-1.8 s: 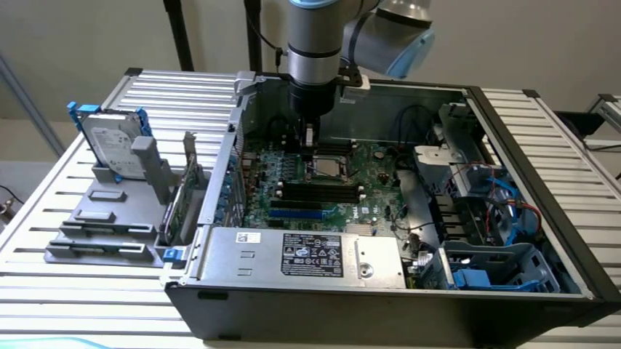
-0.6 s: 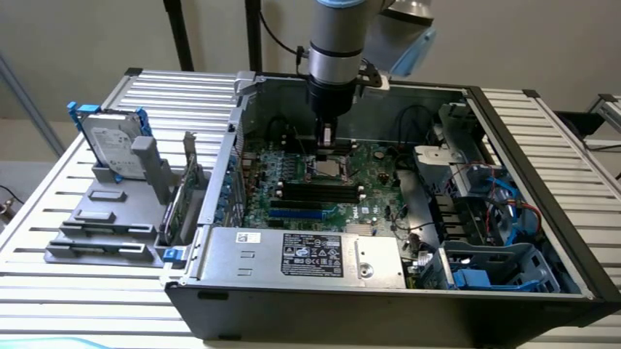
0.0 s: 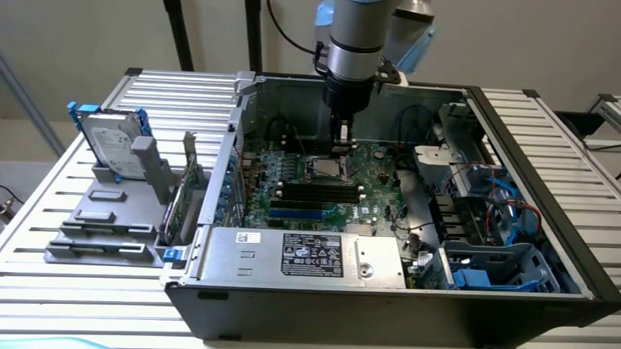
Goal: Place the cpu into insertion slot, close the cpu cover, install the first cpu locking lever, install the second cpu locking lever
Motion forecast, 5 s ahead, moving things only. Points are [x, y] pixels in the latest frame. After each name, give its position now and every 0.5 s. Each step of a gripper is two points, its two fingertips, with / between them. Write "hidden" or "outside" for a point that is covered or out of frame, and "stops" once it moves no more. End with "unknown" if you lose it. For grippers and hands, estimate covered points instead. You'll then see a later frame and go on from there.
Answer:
gripper: [334, 160]/[334, 160] [345, 157]/[345, 156] [357, 152]/[357, 152] [368, 150]/[368, 150] [378, 150]/[378, 150] [379, 154]/[379, 153] [378, 157]/[378, 157] [374, 158]/[374, 158] [366, 158]/[366, 157] [357, 157]/[357, 156] [348, 155]/[348, 155]

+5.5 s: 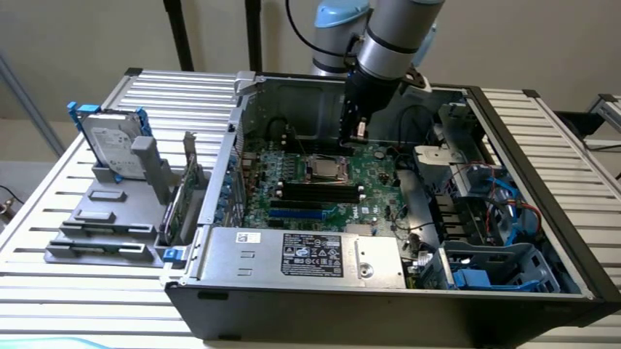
first metal CPU locking lever: [343, 161] [339, 161] [335, 162] [332, 164] [329, 166] [328, 170] [327, 174] [326, 178] stops
gripper: [339, 154]/[339, 154] [331, 154]/[331, 154] [323, 154]/[323, 154] [316, 155]/[316, 155] [313, 159]/[313, 158] [312, 163]/[312, 163] [309, 167]/[309, 166] stops

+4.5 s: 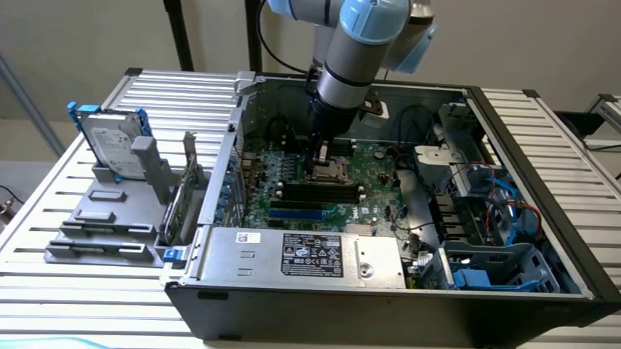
gripper: [307, 173]/[307, 173] [306, 170]/[306, 169] [303, 166]/[303, 166] [292, 164]/[292, 163] [288, 163]/[288, 163] [288, 163]/[288, 163] [288, 163]/[288, 163] [288, 163]/[288, 163] [284, 162]/[284, 162] [283, 158]/[283, 157] [284, 155]/[284, 154]

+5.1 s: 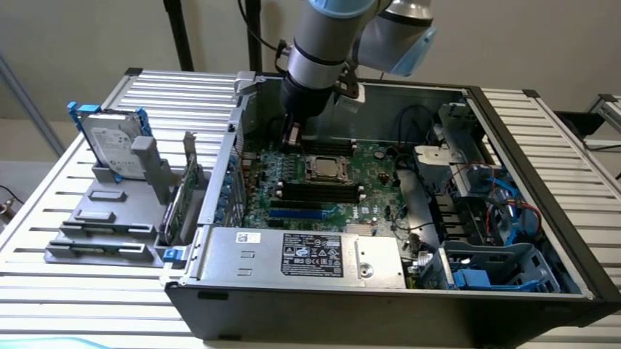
second metal CPU locking lever: [300, 142] [300, 142] [300, 142] [300, 142] [300, 142] [302, 141] [304, 141] [306, 141] [308, 141] [316, 143] [318, 143]
gripper: [284, 154]/[284, 154] [284, 153]/[284, 153] [282, 147]/[282, 147] [283, 143]/[283, 143] [284, 138]/[284, 138] [285, 136]/[286, 136] [288, 134]/[288, 134] [294, 134]/[294, 134] [301, 135]/[301, 135] stops

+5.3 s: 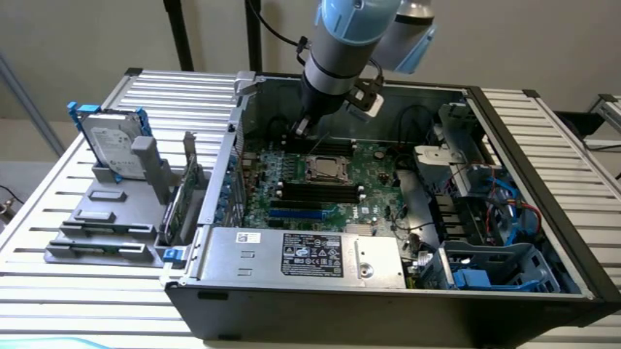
gripper: [305, 135]/[305, 135] [305, 139]/[305, 138] [305, 141]/[305, 141] [306, 143]/[306, 142] [307, 143]/[308, 143] [307, 146]/[307, 146] [307, 149]/[307, 148] stops

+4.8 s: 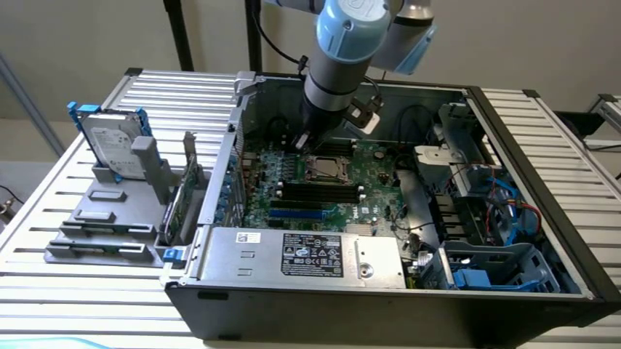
second metal CPU locking lever: [318, 143] [321, 146] [323, 147] [324, 148] [325, 148] [325, 149] stops

